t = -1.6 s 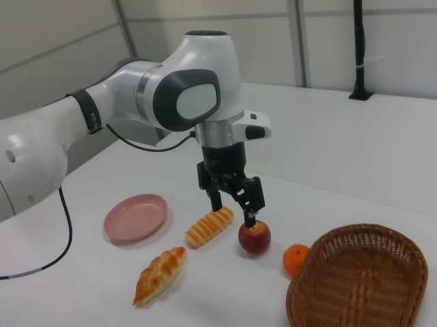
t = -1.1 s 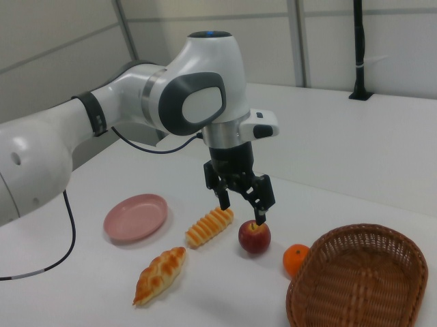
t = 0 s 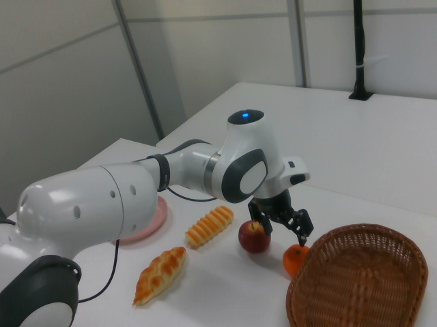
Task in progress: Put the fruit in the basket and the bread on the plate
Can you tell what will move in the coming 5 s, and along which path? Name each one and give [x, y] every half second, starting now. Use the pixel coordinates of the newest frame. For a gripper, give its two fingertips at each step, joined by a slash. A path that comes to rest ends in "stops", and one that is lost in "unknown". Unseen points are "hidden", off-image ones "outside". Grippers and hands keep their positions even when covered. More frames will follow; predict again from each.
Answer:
orange: [298, 261] [298, 261] [298, 262] [294, 256] [310, 264] [331, 276] [347, 286] [349, 291] [350, 296] [351, 299] [351, 299]
gripper: [303, 244]/[272, 235] [313, 256]/[281, 249] [318, 260]/[288, 254] [312, 255]/[286, 250] [308, 233]/[283, 227] [359, 247]/[331, 236] [366, 294]/[338, 283] [376, 289]/[340, 275] [312, 213]/[280, 205] [222, 208]/[193, 207] [214, 232]/[190, 235]

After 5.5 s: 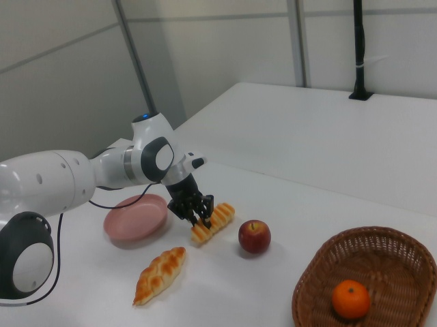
ridged bread roll: [212, 223] [178, 210] [144, 196] [142, 208] [139, 221] [139, 221] [139, 221] hidden hidden hidden hidden
red apple: [255, 237] [255, 237] [255, 237] [255, 237] [255, 237] [255, 237] [255, 237] [278, 240] [317, 246] [357, 252] [372, 266]
gripper: [209, 227]/[200, 228] [198, 208]/[192, 209] [141, 202]/[135, 203] [139, 208]/[123, 211] [206, 186]/[180, 186] [267, 234]/[238, 231] [263, 238]/[233, 234] [271, 240]/[242, 238] [278, 224]/[253, 218] [374, 256]/[344, 236] [398, 298]/[366, 278]

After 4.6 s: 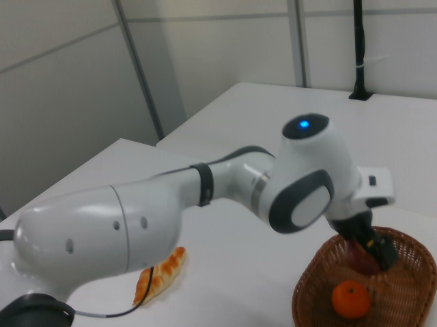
red apple: [366, 253] [374, 269] [382, 286] [386, 295] stops
braided bread: [159, 275] [159, 275] [159, 275] [159, 275] [159, 275] [159, 275] [159, 268] [157, 252] [152, 236] [134, 221] [115, 206]
gripper: [387, 267]/[356, 246] [400, 299]/[364, 279] [394, 272]/[358, 252] [271, 235]/[243, 225] [195, 241]/[166, 238] [178, 260]/[150, 262] [174, 266]/[158, 268] [171, 265]/[164, 266] [163, 221]/[157, 221] [138, 182]/[133, 182] [121, 198]/[116, 198]

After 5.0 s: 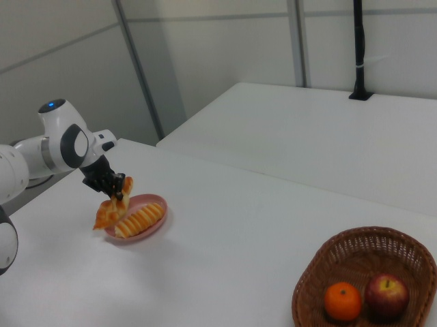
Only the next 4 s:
braided bread: [115, 206] [118, 208] [121, 211] stops
gripper: [121, 198]/[116, 198] [136, 198]/[123, 197] [159, 175]/[135, 170] [182, 184]/[155, 175] [224, 214]/[196, 201] [233, 220]/[204, 207] [239, 219]/[208, 207] [240, 219]/[209, 207] [237, 216]/[206, 205]

